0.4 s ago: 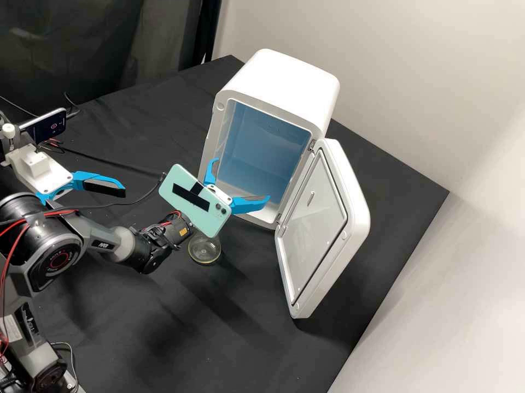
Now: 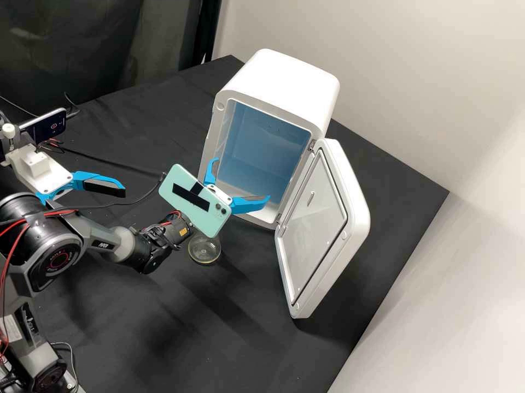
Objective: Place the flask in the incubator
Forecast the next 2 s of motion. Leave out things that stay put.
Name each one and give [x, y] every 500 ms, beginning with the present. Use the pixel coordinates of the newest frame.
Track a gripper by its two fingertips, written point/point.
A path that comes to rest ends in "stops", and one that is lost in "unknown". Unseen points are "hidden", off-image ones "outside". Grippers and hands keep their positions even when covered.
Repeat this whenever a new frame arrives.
right gripper: [219, 159]/[270, 197] [217, 159]/[268, 197] [210, 165]/[263, 201] [203, 170]/[257, 205] [199, 171]/[253, 207]

